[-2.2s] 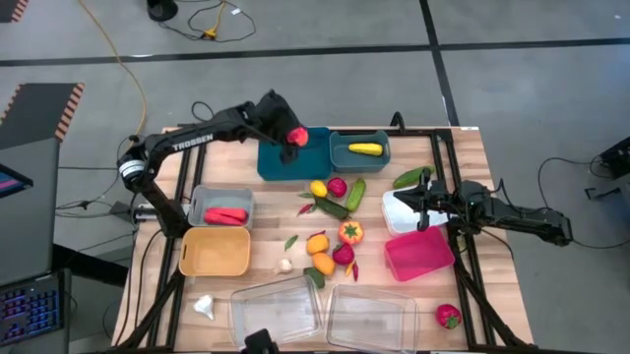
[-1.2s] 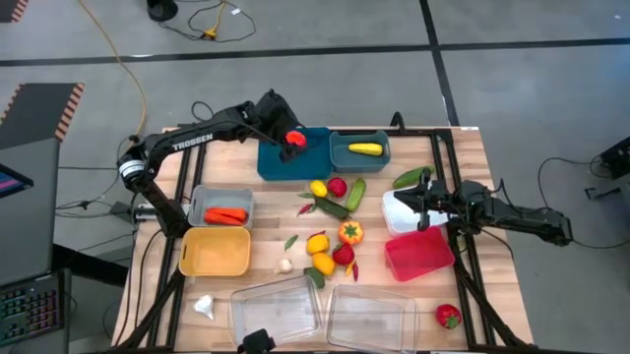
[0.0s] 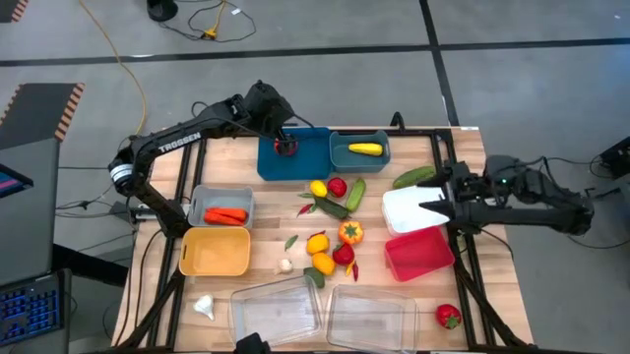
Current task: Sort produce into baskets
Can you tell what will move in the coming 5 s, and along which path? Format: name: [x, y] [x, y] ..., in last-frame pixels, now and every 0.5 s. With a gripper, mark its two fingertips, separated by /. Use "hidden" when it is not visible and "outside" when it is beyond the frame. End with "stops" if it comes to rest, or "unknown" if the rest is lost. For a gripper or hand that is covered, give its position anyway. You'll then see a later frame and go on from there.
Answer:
dark red tomato with green stem: [448, 317] [448, 317] [448, 317] [448, 317] hidden hidden hidden [451, 289] [412, 251] [363, 203] [322, 162]
robot's left gripper: [289, 117]/[300, 138] [289, 121]/[299, 142] [289, 121]/[299, 142] [289, 121]/[299, 142] [289, 122]/[299, 142] [289, 122]/[300, 142] [289, 122]/[299, 142] [289, 122]/[299, 143] [284, 123]/[293, 145] [277, 145]/[283, 169] [272, 169]/[275, 195]
robot's right gripper: [418, 207]/[415, 188] [418, 251]/[415, 235] [439, 302]/[441, 283] [448, 329]/[452, 306] [452, 333]/[457, 309] [452, 330]/[457, 309] [451, 328]/[456, 309] [459, 307]/[465, 288] [427, 261]/[434, 244] [362, 208]/[367, 190] [319, 169]/[326, 153]

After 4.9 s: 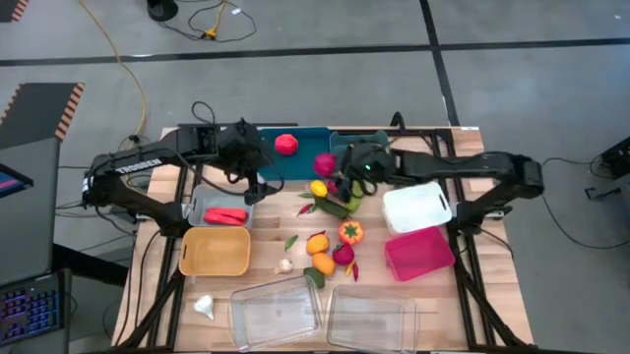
dark red tomato with green stem: [324, 164] [316, 155] [308, 145] [306, 148] [306, 152] [306, 157] [311, 160] stops
robot's left gripper: [274, 164]/[277, 190] [261, 191]/[264, 217] [237, 226]/[243, 252] [213, 265]/[229, 287] [196, 294]/[217, 313] [192, 302]/[214, 321] [197, 300]/[217, 319] [196, 300]/[215, 318] [195, 301]/[209, 316] [198, 307]/[210, 320] [196, 314]/[207, 329]
robot's right gripper: [325, 176]/[331, 159] [304, 154]/[313, 141] [305, 155]/[315, 140] [303, 156]/[316, 138] [303, 158]/[315, 140] [310, 156]/[322, 135] [325, 158]/[336, 133] [334, 170]/[342, 142] stops

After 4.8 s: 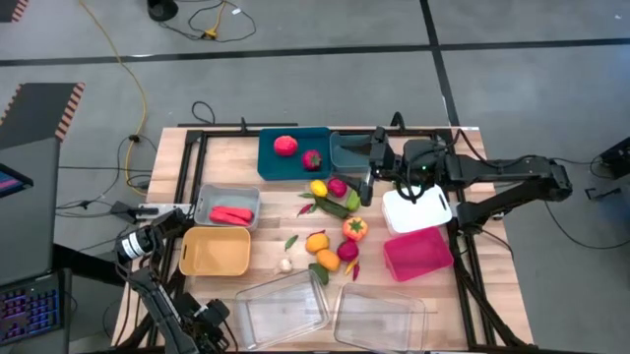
robot's left gripper: [198, 311]/[210, 325] [205, 310]/[216, 326] [199, 309]/[211, 325] [201, 314]/[216, 325] [201, 312]/[215, 322] [203, 311]/[213, 318] [205, 315]/[212, 322] [198, 315]/[210, 326] [205, 305]/[216, 319] [211, 299]/[221, 313] [214, 296]/[223, 310]

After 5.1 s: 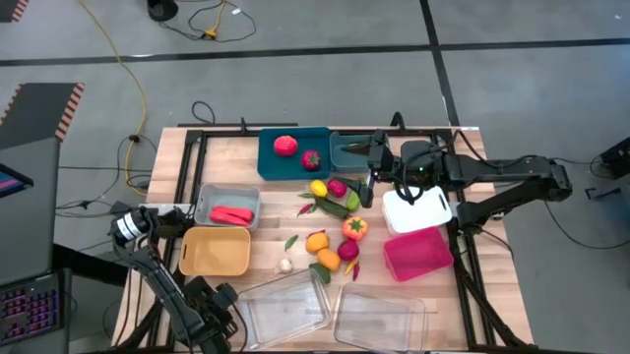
large white garlic bulb: hidden hidden hidden [225, 249] hidden hidden [233, 262] stops
robot's left gripper: [214, 297]/[223, 309] [211, 302]/[218, 312] [214, 276]/[222, 285] [219, 240]/[228, 249] [210, 241]/[223, 254] [237, 234]/[250, 250] [282, 219]/[293, 233] [285, 238]/[293, 253] [282, 250]/[289, 267] stops
robot's right gripper: [335, 177]/[342, 149] [335, 177]/[342, 149] [336, 180]/[343, 152] [346, 198]/[350, 170] [362, 207]/[366, 180] [371, 211]/[375, 186] [367, 225]/[369, 199] [366, 236]/[366, 209] stops

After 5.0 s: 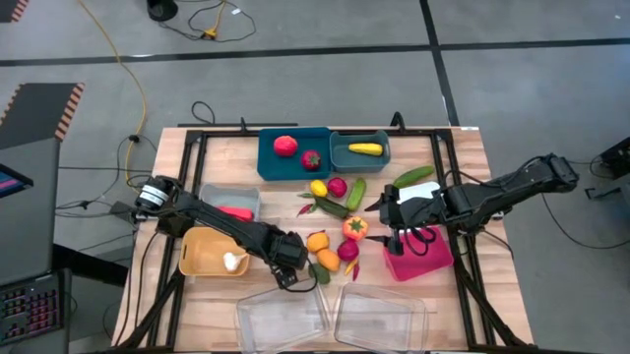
robot's left gripper: [282, 254]/[289, 271] [283, 254]/[289, 268] [284, 259]/[287, 265] [286, 259]/[288, 265] [290, 241]/[291, 248] [255, 226]/[256, 233] [222, 237]/[224, 245] [217, 238]/[220, 247] [215, 237]/[221, 252] [217, 234]/[223, 251] [248, 233]/[252, 251]

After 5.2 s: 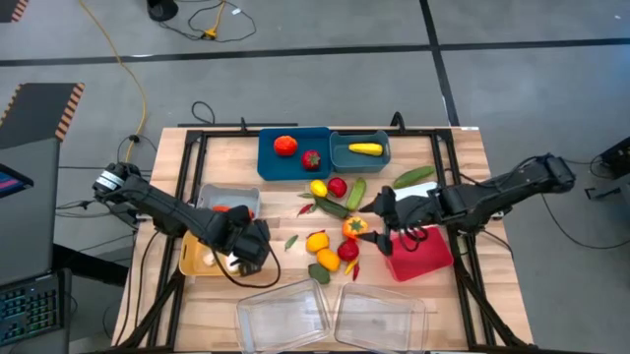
orange tomato with green stem: [354, 228] [354, 228] [354, 228] [353, 228] [349, 225] [329, 201] [299, 160] [299, 152] [292, 160] [289, 162] [287, 164]
robot's left gripper: [254, 233]/[258, 251] [272, 228]/[275, 247] [273, 227]/[276, 246] [273, 226]/[276, 244] [273, 225]/[276, 243] [274, 224]/[278, 242] [277, 225]/[281, 243] [279, 224]/[283, 242] [279, 222]/[285, 239] [281, 214]/[287, 231] [298, 222]/[301, 241]
robot's right gripper: [356, 237]/[359, 213] [347, 232]/[355, 209] [348, 233]/[357, 212] [351, 240]/[360, 220] [351, 238]/[359, 222] [325, 211]/[334, 195] [298, 162]/[309, 150] [296, 156]/[308, 147] [292, 152]/[307, 144] [290, 155]/[303, 141] [314, 191]/[319, 167]

